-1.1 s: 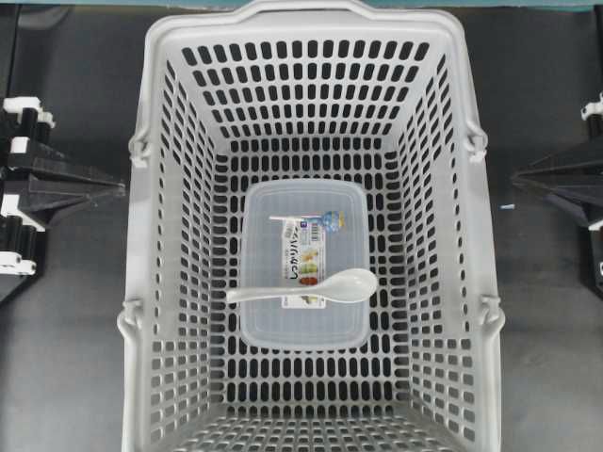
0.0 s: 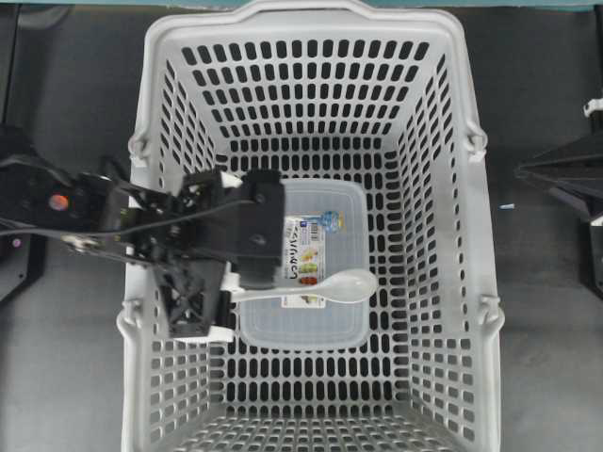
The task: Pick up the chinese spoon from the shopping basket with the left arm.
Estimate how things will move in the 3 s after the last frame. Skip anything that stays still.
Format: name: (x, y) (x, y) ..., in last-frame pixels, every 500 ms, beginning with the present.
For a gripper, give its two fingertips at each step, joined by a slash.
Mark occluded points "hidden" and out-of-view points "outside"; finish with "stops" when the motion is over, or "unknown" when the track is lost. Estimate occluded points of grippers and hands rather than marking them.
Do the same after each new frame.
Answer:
white chinese spoon: (309, 288) (309, 288) (309, 288) (311, 286) (316, 272) (323, 259) (324, 259)
robot's left gripper: (263, 271)/(262, 278) (271, 250)/(266, 318) (279, 263)/(274, 323) (281, 288)/(280, 303) (290, 245)/(289, 261) (285, 246)/(284, 262) (287, 241)/(287, 259)
robot's right gripper: (527, 181)/(527, 166) (529, 180)/(528, 165) (528, 209)/(523, 138) stops

